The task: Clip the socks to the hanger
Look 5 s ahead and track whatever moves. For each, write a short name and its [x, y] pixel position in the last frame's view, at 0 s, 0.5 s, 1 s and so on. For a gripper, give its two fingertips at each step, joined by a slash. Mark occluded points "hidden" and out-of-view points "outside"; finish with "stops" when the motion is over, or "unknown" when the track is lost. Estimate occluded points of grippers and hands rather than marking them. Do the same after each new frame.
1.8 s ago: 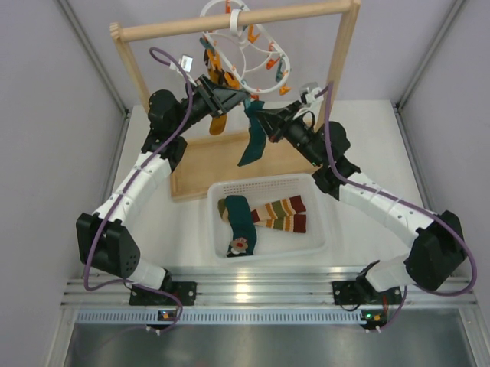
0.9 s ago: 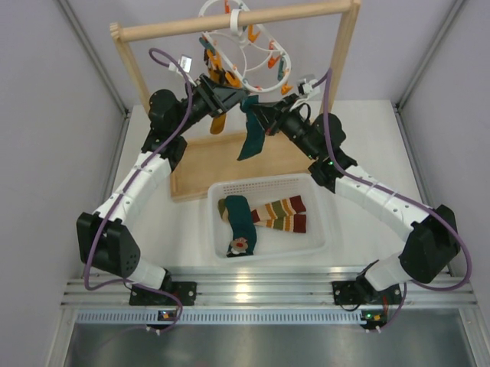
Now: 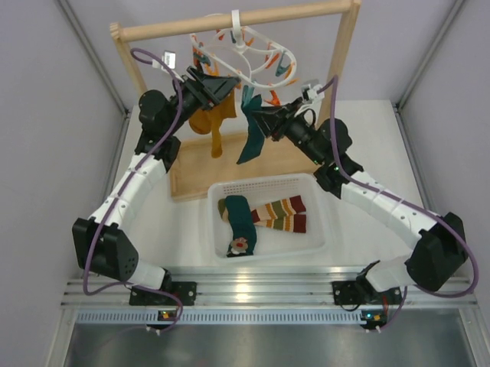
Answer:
dark teal sock: [253, 130] [260, 118] [259, 117] [257, 119] [246, 127] [249, 126] [251, 125] [249, 125] [246, 123] stops
mustard yellow sock: [216, 113] [218, 106] [218, 108] [217, 111] [223, 106] [218, 106] [217, 104] [219, 101] [221, 103] [217, 103] [221, 102]
mustard yellow sock: [211, 109] [226, 96] [225, 97] [225, 99] [227, 97] [226, 96] [225, 96] [226, 95] [227, 97] [225, 96] [229, 95]
robot's left gripper: [229, 84]/[238, 78] [226, 84]/[236, 78] [227, 86]/[236, 81] [217, 90]/[225, 87] [232, 97]/[242, 102] [247, 97]/[255, 102] [254, 101]/[256, 103] [253, 100]/[254, 102] [252, 99]/[252, 101] [239, 92]/[245, 95] [244, 99]/[253, 100]
robot's right gripper: [252, 111]/[257, 108] [266, 125]/[276, 117] [265, 110]/[277, 98] [259, 106]/[263, 102] [250, 111]/[254, 106] [252, 110]/[256, 105] [251, 115]/[258, 107] [247, 116]/[253, 103] [246, 116]/[247, 113] [249, 112]/[251, 109] [248, 111]/[250, 108]

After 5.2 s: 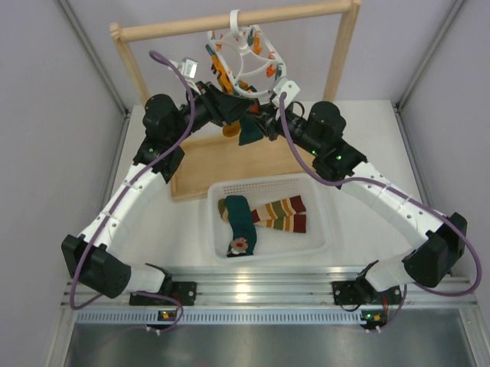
white round clip hanger: [247, 60] [247, 60] [246, 57] [247, 51] stops
dark teal sock: [249, 119] [236, 122] [245, 124] [245, 122] [241, 122] [241, 122] [241, 125] [245, 121] [240, 122] [244, 122] [244, 122]
dark teal sock with reindeer face: [241, 226] [241, 226] [241, 226] [241, 226] [241, 226] [241, 226] [241, 226] [241, 226] [240, 225] [240, 218] [251, 187]
mustard yellow sock: [228, 101] [214, 102] [225, 99] [222, 92] [220, 90] [220, 90] [222, 91] [220, 88] stops
mustard yellow sock: [234, 96] [225, 94] [233, 94] [232, 88] [231, 86] [231, 86] [232, 87] [230, 84] stops
robot's right gripper: [247, 112]/[249, 109] [246, 111]/[249, 108] [248, 110]/[251, 107] [247, 128]/[264, 111] [243, 195]/[248, 182] [239, 203]/[244, 200] [247, 237]/[246, 223] [244, 247]/[237, 234] [244, 250]/[236, 240] [239, 231]/[238, 230] [251, 179]/[252, 178]

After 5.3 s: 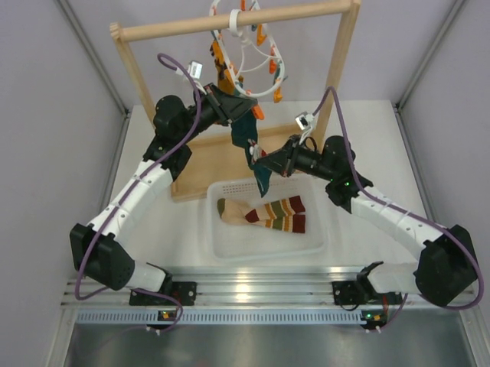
dark teal sock with reindeer face: [259, 166] [267, 148] [272, 139] [272, 132] [269, 130] [267, 129] [267, 128] [266, 127] [265, 127] [264, 131] [252, 133]
robot's left gripper: [253, 100]/[254, 100] [253, 100]/[254, 100] [254, 100]/[254, 100] [254, 100]/[255, 100] [255, 100]/[256, 100] [253, 99]/[254, 99] [254, 99]/[255, 99] [254, 100]/[256, 99] [251, 100]/[257, 96] [245, 98]/[250, 94] [228, 85]/[234, 81]
robot's right gripper: [258, 159]/[258, 159] [272, 133]/[272, 133] [272, 129]/[273, 129] [272, 122]/[272, 122] [267, 120]/[267, 120] [267, 120]/[267, 120] [267, 117]/[268, 117] [266, 117]/[266, 117] [264, 118]/[265, 117] [262, 123]/[267, 120] [276, 136]/[286, 128]

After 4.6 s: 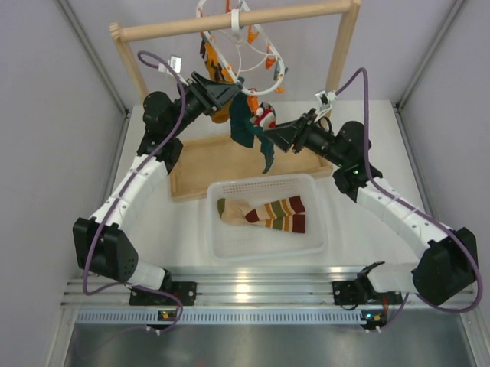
white round clip hanger: [241, 46] [246, 50] [245, 50] [246, 55] [246, 55] [247, 56] [252, 59] [248, 61] [247, 62] stops
dark teal sock: [241, 118] [234, 121] [242, 122] [234, 121] [231, 122] [235, 121] [238, 120] [222, 122] [231, 123] [224, 118] [226, 124]
dark teal sock with reindeer face: [263, 134] [247, 133] [259, 134] [248, 138] [245, 142] [251, 137] [254, 136] [238, 137] [250, 135] [239, 132] [235, 145]
mustard yellow sock: [217, 86] [220, 93] [222, 89] [222, 95] [227, 89] [221, 94] [229, 98] [219, 98] [224, 96] [229, 86] [230, 85]
mustard yellow sock: [224, 83] [225, 89] [227, 87] [232, 90] [235, 88] [230, 89] [237, 91] [232, 91] [235, 90] [236, 87] [237, 87]
robot's left gripper: [236, 90]/[241, 86] [223, 82]/[228, 77] [219, 94]/[227, 101] [221, 109]/[229, 115] [224, 108]/[232, 114] [228, 99]/[237, 102] [229, 98]/[236, 100] [228, 98]/[234, 100] [228, 97]/[234, 99] [218, 93]/[225, 96] [248, 113]/[251, 130]
robot's right gripper: [264, 130]/[271, 127] [284, 130]/[296, 119] [283, 110]/[293, 98] [250, 110]/[253, 104] [254, 124]/[257, 119] [284, 99]/[293, 90] [271, 79]/[275, 73] [246, 109]/[249, 101] [248, 113]/[255, 99] [258, 105]/[263, 98] [252, 110]/[257, 103]

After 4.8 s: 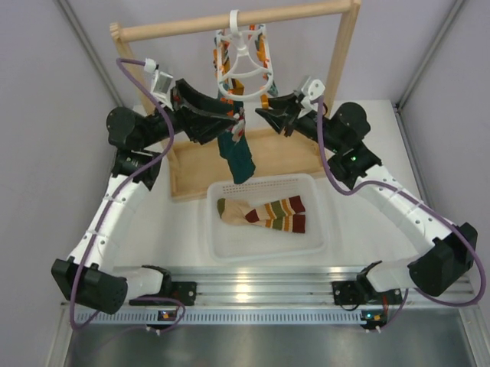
white round clip hanger: [243, 62] [243, 61] [243, 58] [244, 55] [244, 55] [243, 55] [239, 56] [237, 58] [236, 57] stops
dark teal sock: [227, 125] [223, 124] [223, 121] [224, 122] [224, 122] [225, 121] [224, 120] [223, 119] [220, 118] [222, 118] [224, 117]
dark teal sock with reindeer face: [238, 146] [231, 142] [231, 136] [232, 137] [232, 138] [232, 136] [231, 136] [231, 134] [226, 132] [235, 132] [243, 132]
mustard yellow sock: [229, 87] [230, 83] [231, 79] [231, 78] [232, 78] [230, 77] [230, 77] [229, 77] [229, 79] [225, 78] [222, 76]
mustard yellow sock: [236, 88] [239, 85] [241, 82] [240, 81] [242, 80] [240, 80] [238, 81] [237, 81] [240, 86] [235, 83] [232, 80]
robot's left gripper: [233, 105]/[237, 118] [252, 107]/[257, 123] [255, 100]/[261, 116] [249, 106]/[255, 115] [238, 105]/[245, 109] [247, 104]/[252, 106] [255, 106]/[260, 108] [257, 105]/[258, 106] [251, 106]/[251, 108] stops
robot's right gripper: [256, 108]/[261, 101] [253, 111]/[258, 103] [254, 111]/[259, 104] [253, 109]/[259, 102] [256, 109]/[263, 103] [256, 109]/[263, 103] [256, 110]/[262, 104] [250, 115]/[262, 103] [259, 119]/[266, 104] [251, 140]/[252, 127] [248, 121]/[247, 114]

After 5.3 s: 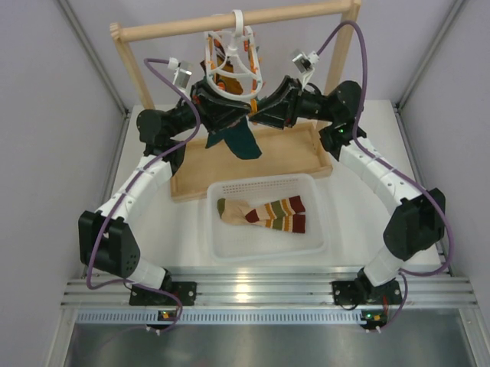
white round clip hanger: [233, 60] [236, 60] [245, 60] [251, 55] [249, 55] [248, 53] [246, 52] [244, 51] [245, 49] stops
dark teal sock with reindeer face: [240, 132] [249, 129] [242, 127] [211, 144] [237, 136] [215, 139] [216, 138] [229, 136] [221, 132] stops
mustard yellow sock: [222, 76] [225, 77] [234, 79] [234, 81] [239, 79] [233, 82] [237, 79] [235, 77] stops
mustard yellow sock: [233, 80] [235, 80] [246, 79] [247, 79] [259, 79] [246, 84] [255, 83] [251, 77] stops
robot's left gripper: [250, 106]/[251, 108] [250, 102]/[252, 109] [235, 100]/[243, 106] [237, 115]/[248, 115] [239, 112]/[249, 108] [245, 108]/[253, 102] [249, 102]/[252, 99] stops
robot's right gripper: [249, 116]/[248, 112] [250, 115]/[250, 111] [244, 113]/[248, 108] [249, 115]/[254, 110] [250, 113]/[255, 108] [249, 113]/[253, 108] [249, 113]/[254, 108] [243, 137]/[259, 116] [259, 195]/[262, 179] [287, 203]/[288, 200] [289, 202]/[294, 199]

